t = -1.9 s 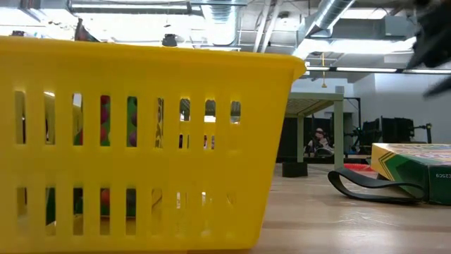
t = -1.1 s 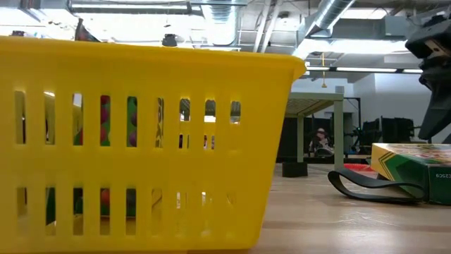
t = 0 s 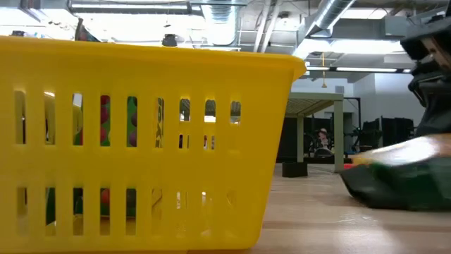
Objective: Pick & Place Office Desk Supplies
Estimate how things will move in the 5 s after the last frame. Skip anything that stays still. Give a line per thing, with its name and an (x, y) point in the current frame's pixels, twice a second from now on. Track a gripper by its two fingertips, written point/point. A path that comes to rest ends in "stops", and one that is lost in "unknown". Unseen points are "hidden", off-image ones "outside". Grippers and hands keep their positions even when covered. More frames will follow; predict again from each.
yellow and green Crayola crayon box: (416, 171) (407, 137) (373, 65) (301, 20) (244, 1) (215, 10) (199, 24) (224, 23) (227, 31) (245, 42) (216, 46)
wide black rubber band: (372, 189) (362, 188) stops
black robot gripper: (405, 161)/(443, 162) (384, 113)/(433, 120) (349, 39)/(391, 35) outside outside outside (183, 7)/(218, 6) (208, 5)/(243, 3) (213, 10)/(248, 8) (228, 21)/(263, 16) (199, 24)/(235, 19)

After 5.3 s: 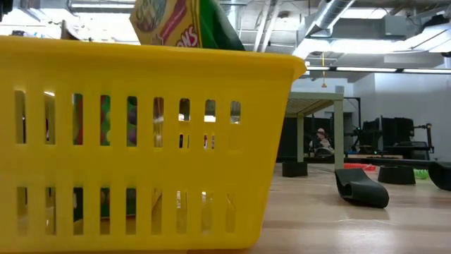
yellow and green Crayola crayon box: (190, 39) (167, 56) (146, 73) (139, 83) (131, 93) (127, 99) stops
yellow and green Crayola crayon box: (97, 130) (80, 131) (67, 131) stops
yellow slotted plastic basket: (138, 145) (132, 145) stops
black robot gripper: (176, 18)/(211, 13) outside outside outside outside outside outside (120, 39)/(156, 34) (82, 41)/(115, 42) (41, 56)/(73, 62) (34, 88)/(70, 90)

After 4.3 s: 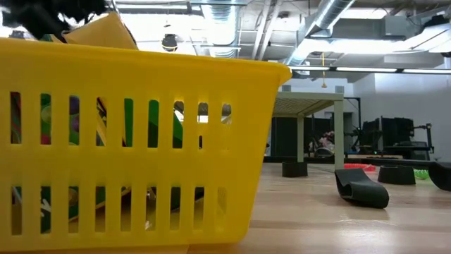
black robot gripper: (44, 44)/(74, 51) (37, 75)/(71, 79) (30, 107)/(68, 107) (28, 131)/(67, 131) (28, 134)/(67, 134) (28, 134)/(67, 134) (28, 134)/(67, 134) (34, 131)/(72, 131) (49, 123)/(85, 123) (60, 109)/(95, 109) (63, 109)/(99, 109)

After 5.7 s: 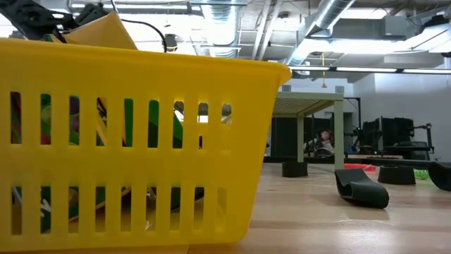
black robot gripper: (95, 113)/(130, 113) (122, 128)/(157, 128) (144, 131)/(180, 131) (144, 137)/(180, 137) (146, 144)/(181, 144) (148, 148)/(183, 148) (148, 148)/(183, 148) (148, 148)/(183, 148) (148, 148)/(183, 148) (142, 153)/(178, 153) (141, 154)/(176, 154)

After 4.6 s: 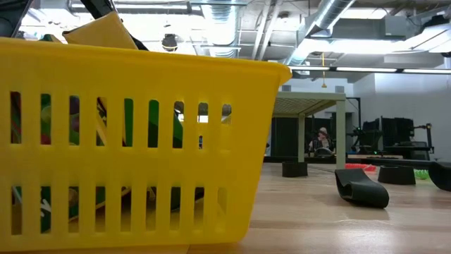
black robot gripper: (141, 154)/(176, 154) (141, 154)/(176, 154) (141, 155)/(173, 155) (141, 155)/(172, 155) (140, 152)/(170, 152) (135, 135)/(165, 135) (124, 84)/(155, 84) (114, 34)/(145, 34) outside outside outside

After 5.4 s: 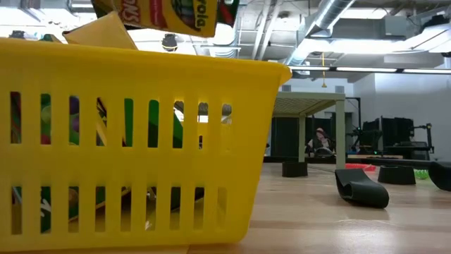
yellow and green Crayola crayon box: (162, 1) (166, 8) (169, 15) (173, 21) (169, 20) (175, 19) (180, 14) (176, 19) (170, 30) (172, 34) (177, 36)
black robot gripper: outside outside outside (169, 7)/(180, 25) (163, 9)/(174, 27) (164, 10)/(175, 29) (169, 7)/(180, 26) (164, 15)/(178, 34) (154, 26)/(173, 44) (146, 32)/(178, 47) (139, 38)/(185, 48)

